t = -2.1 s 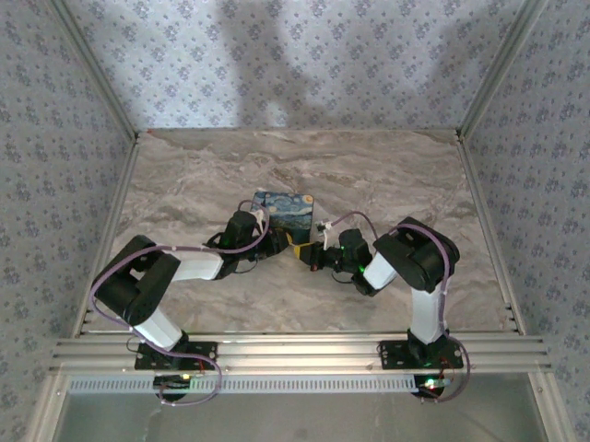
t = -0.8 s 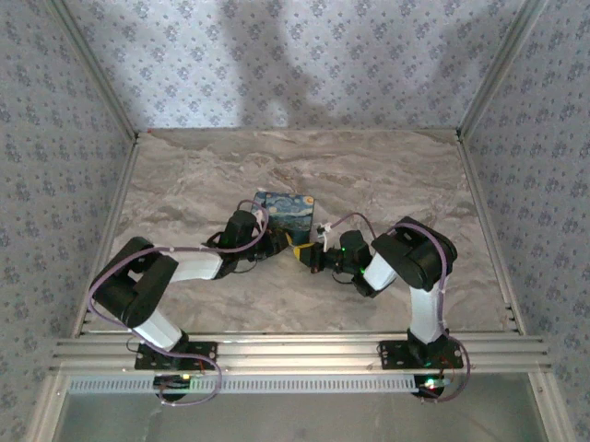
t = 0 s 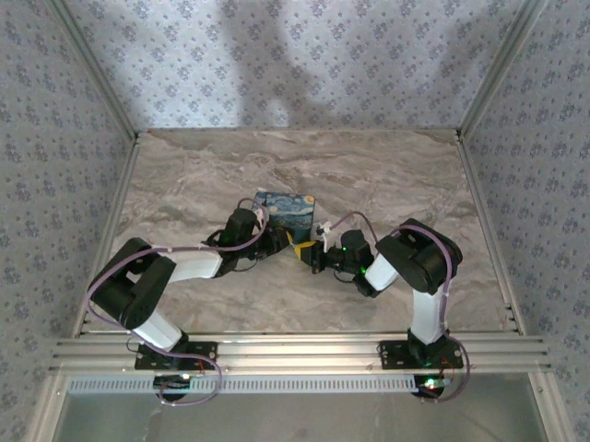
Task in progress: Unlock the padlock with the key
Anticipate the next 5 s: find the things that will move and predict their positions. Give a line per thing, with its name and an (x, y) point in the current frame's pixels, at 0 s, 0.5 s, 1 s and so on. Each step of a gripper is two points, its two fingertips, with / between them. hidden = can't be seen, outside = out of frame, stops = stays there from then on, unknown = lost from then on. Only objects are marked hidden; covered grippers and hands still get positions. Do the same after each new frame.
robot's left gripper: (286, 242)/(290, 240) (286, 243)/(290, 241) (285, 243)/(289, 240) (286, 242)/(289, 240) (287, 240)/(291, 238) (288, 239)/(291, 237) (288, 237)/(292, 235) (288, 237)/(292, 235) (288, 244)/(295, 240) (276, 247)/(290, 240) (273, 252)/(283, 243)

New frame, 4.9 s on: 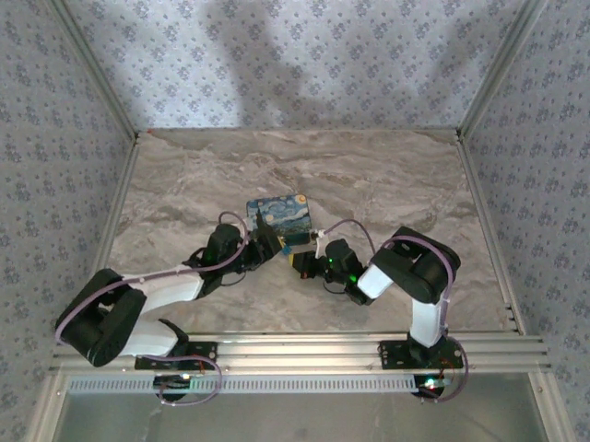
robot's left gripper: (271, 252)/(282, 244) (274, 253)/(284, 245) (276, 254)/(284, 246) (280, 250)/(285, 245) (284, 247)/(285, 246) (283, 248)/(284, 247) stops
robot's right gripper: (291, 256)/(291, 256) (287, 256)/(287, 256) (285, 257)/(286, 257) (285, 256)/(286, 256) (288, 251)/(294, 252) (302, 241)/(318, 233) (310, 243)/(333, 217) (299, 274)/(309, 244) (296, 269)/(306, 240) (285, 268)/(292, 243) (284, 261)/(287, 249)

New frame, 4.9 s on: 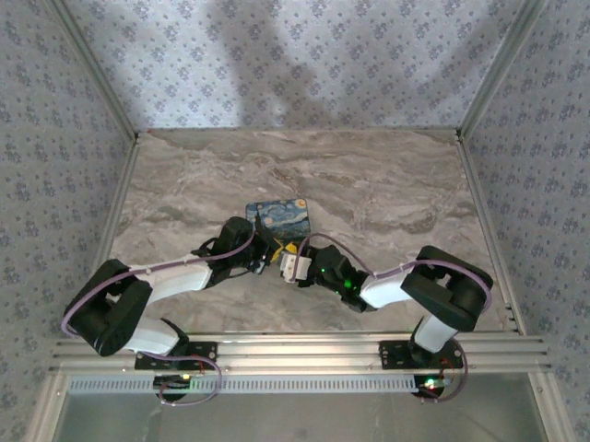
robot's left gripper: (280, 249)/(281, 248) (280, 249)/(280, 248) (279, 249)/(279, 248) (278, 248)/(279, 247) (276, 250)/(278, 246) (261, 253)/(273, 238) (229, 241)/(242, 224) (231, 236)/(247, 220) (242, 234)/(256, 222) (251, 233)/(264, 223) (250, 240)/(264, 230)
robot's right gripper: (284, 262)/(288, 248) (284, 259)/(286, 254) (285, 255)/(285, 254) (284, 255)/(285, 254) (283, 256)/(284, 255) (288, 256)/(289, 256) (288, 258)/(293, 257) (290, 252)/(300, 250) (286, 244)/(297, 242) (295, 231)/(306, 228) (297, 224)/(308, 221)

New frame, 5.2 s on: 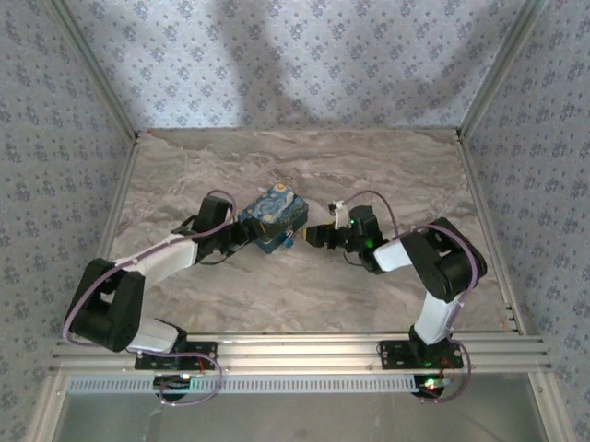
small blue padlock: (289, 240) (289, 240) (289, 240) (288, 241) (288, 242) (288, 243) (289, 244) (290, 242) (295, 237) (308, 232) (323, 228)
small silver key: (288, 249) (288, 249) (288, 248) (286, 248) (284, 249) (284, 251) (285, 252) (285, 250) (290, 244) (303, 237) (318, 234)
robot's left gripper: (245, 243)/(261, 232) (250, 220)/(265, 211) (263, 223)/(278, 215) (266, 219)/(280, 212) (267, 218)/(281, 210) (267, 217)/(281, 209) (267, 217)/(281, 209) (267, 217)/(282, 209) (268, 216)/(282, 209) (267, 216)/(282, 208) (256, 208)/(281, 197)
robot's right gripper: (304, 230)/(316, 227) (301, 235)/(311, 230) (290, 236)/(299, 231) (285, 238)/(293, 232) (287, 237)/(293, 233) (290, 238)/(294, 235) (292, 238)/(294, 238) (295, 237)/(295, 237) (300, 231)/(301, 231) (316, 227)/(316, 227) (332, 221)/(332, 221)

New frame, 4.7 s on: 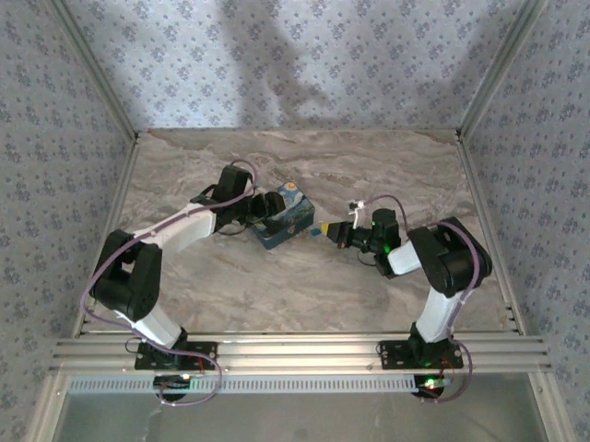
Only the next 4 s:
small blue padlock: (315, 230) (328, 227) (332, 243) (336, 260) (338, 272) (333, 267) stops
small silver key: (310, 235) (323, 233) (327, 250) (332, 268) (334, 281) (330, 276) stops
robot's left gripper: (266, 216)/(283, 207) (244, 201)/(270, 190) (221, 227)/(249, 217) (216, 228)/(245, 219) (214, 231)/(244, 222) (214, 231)/(243, 222) (201, 222)/(232, 214) (161, 219)/(195, 213) (165, 220)/(197, 217)
robot's right gripper: (323, 226)/(324, 226) (336, 223)/(336, 223) (335, 237)/(336, 237) (340, 266)/(341, 266) (343, 267)/(344, 267) (335, 257)/(338, 257) (354, 223)/(371, 223) (400, 226)/(432, 232) (393, 218)/(423, 220)

